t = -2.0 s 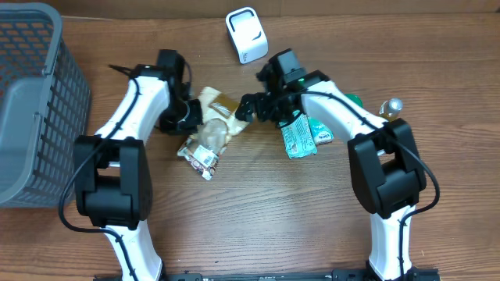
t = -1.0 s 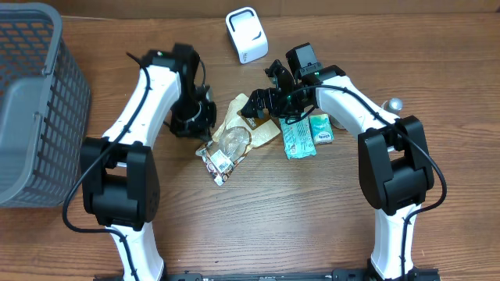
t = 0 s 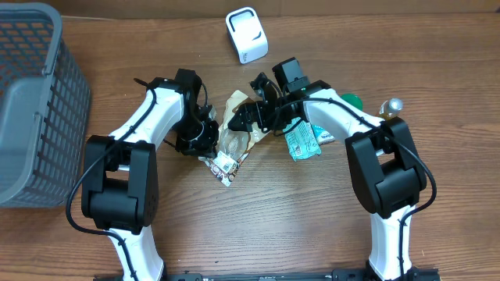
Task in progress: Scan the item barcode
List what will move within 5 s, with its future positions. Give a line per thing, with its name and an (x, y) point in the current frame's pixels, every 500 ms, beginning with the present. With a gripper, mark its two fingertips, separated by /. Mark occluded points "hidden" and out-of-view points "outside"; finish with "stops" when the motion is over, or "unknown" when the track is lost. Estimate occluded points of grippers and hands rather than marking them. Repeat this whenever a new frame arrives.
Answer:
tan and brown snack pouch: (235, 136) (231, 135) (228, 134) (232, 130) (236, 126) (237, 110) (238, 110) (238, 110) (238, 109) (233, 84) (223, 23)
robot's left gripper: (213, 156)/(216, 155) (213, 156)/(216, 156) (212, 156)/(216, 156) (211, 157)/(216, 156) (210, 167)/(213, 166) (155, 114)/(176, 108) (123, 117)/(159, 104) stops
robot's right gripper: (233, 127)/(255, 125) (222, 132)/(245, 128) (230, 126)/(237, 125) (233, 126)/(233, 126) (243, 117)/(243, 117) (247, 103)/(247, 103) (248, 104)/(248, 104) (248, 104)/(248, 104) (248, 103)/(248, 103) (242, 86)/(242, 86) (241, 13)/(241, 13)

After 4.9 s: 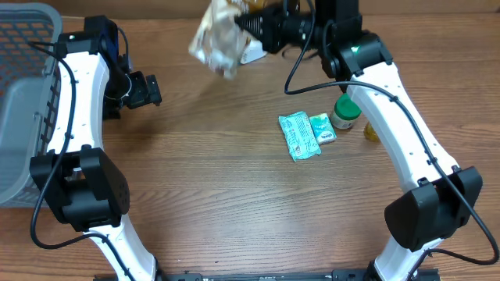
tan and brown snack pouch: (223, 28) (223, 2) hidden hidden (221, 0) (224, 1) (229, 11) (243, 75) (250, 109) (252, 113) (253, 114)
robot's right gripper: (240, 22)/(240, 22) outside outside (236, 11)/(236, 11) (237, 17)/(237, 17) (236, 28)/(236, 28) (237, 26)/(237, 26) (244, 94)/(247, 93) (237, 103)/(266, 99) (245, 88)/(278, 83) (246, 88)/(278, 82)

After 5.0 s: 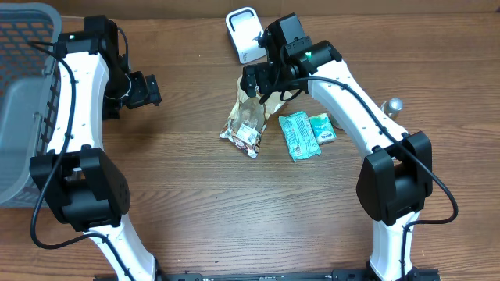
robot's left gripper: (122, 117)/(158, 104) (122, 117)/(158, 104) (122, 117)/(158, 104) (83, 100)/(130, 83) (42, 144)/(104, 127) (53, 146)/(112, 129) (56, 147)/(114, 131) (59, 155)/(117, 138) (82, 169)/(133, 154) (93, 125)/(139, 114) (95, 122)/(141, 119)

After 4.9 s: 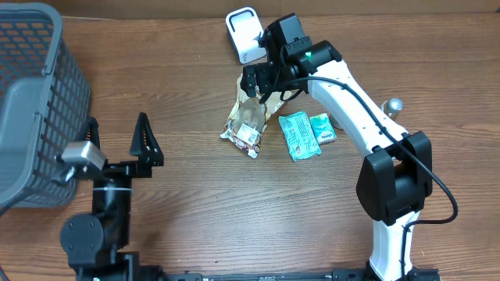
robot's left gripper: (95, 119)/(142, 114) (98, 142)/(144, 145) (109, 147)/(152, 147) (115, 155)/(155, 152) (130, 168)/(166, 161) (130, 168)/(166, 161) (127, 166)/(169, 163) stops

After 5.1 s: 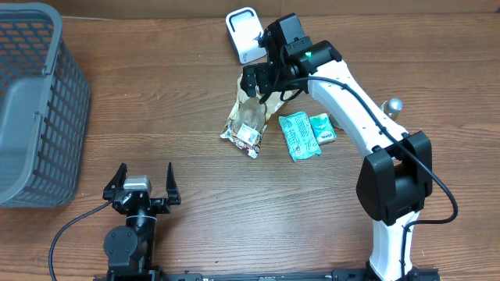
robot's right gripper: (246, 88)/(278, 82) (246, 88)/(279, 82) (246, 88)/(279, 82) (250, 62)/(287, 54) (268, 50)/(311, 36) (322, 74)/(375, 59) (365, 139)/(421, 126) (357, 147)/(404, 140) (355, 153)/(402, 135) (347, 158)/(390, 142) (353, 157)/(392, 152)

